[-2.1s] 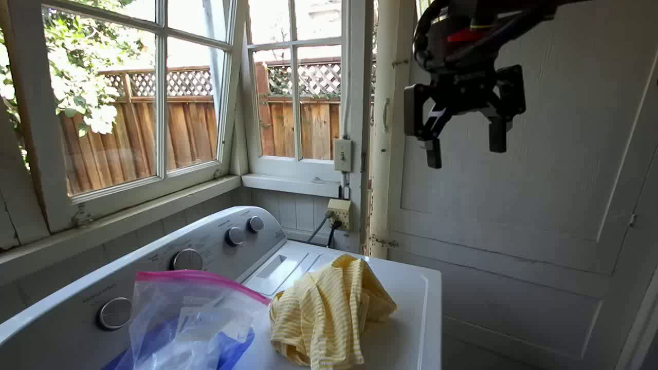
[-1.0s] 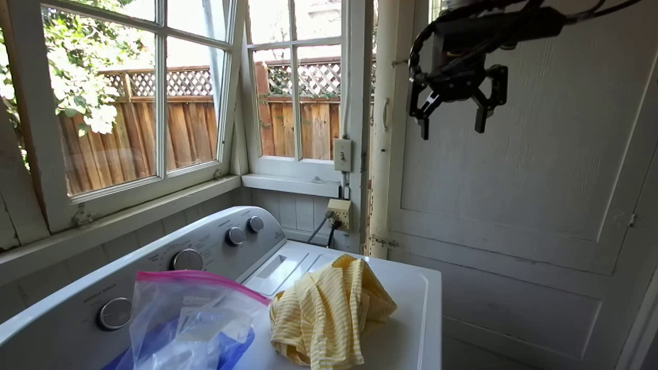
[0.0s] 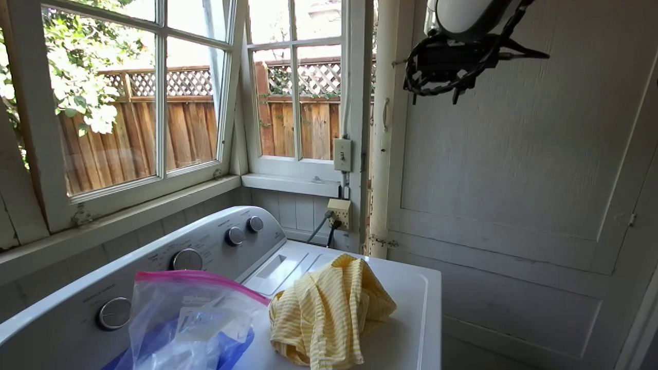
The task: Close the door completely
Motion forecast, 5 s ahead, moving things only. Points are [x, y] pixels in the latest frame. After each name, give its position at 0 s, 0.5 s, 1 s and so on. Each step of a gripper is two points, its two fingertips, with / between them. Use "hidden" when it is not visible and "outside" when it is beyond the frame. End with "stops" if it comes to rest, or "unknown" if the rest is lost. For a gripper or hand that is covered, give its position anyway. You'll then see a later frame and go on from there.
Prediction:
gripper: [453, 101]/[416, 103] [450, 100]/[415, 101] [440, 104]/[410, 102] [430, 106]/[402, 103] [427, 106]/[399, 102] [418, 107]/[393, 103] [406, 109]/[382, 104] [399, 111]/[386, 108] [401, 111]/[385, 108] [399, 110]/[383, 107] [393, 112]/[379, 109]

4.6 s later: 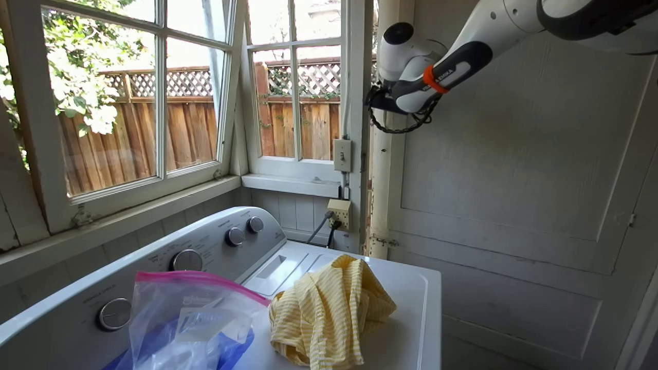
gripper: [398, 110]/[383, 107] [392, 112]/[378, 109] [387, 112]/[379, 111] [389, 112]/[377, 110] [389, 111]/[380, 109] [390, 112]/[381, 111] [387, 112]/[383, 112] stops

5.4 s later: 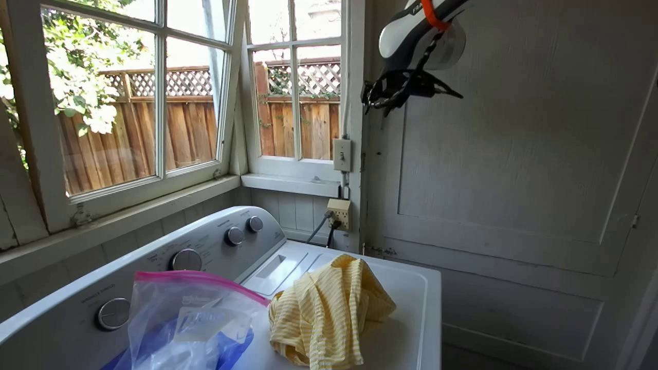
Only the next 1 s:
gripper: [385, 115]/[367, 113] [408, 113]/[379, 112] [420, 108]/[388, 107]

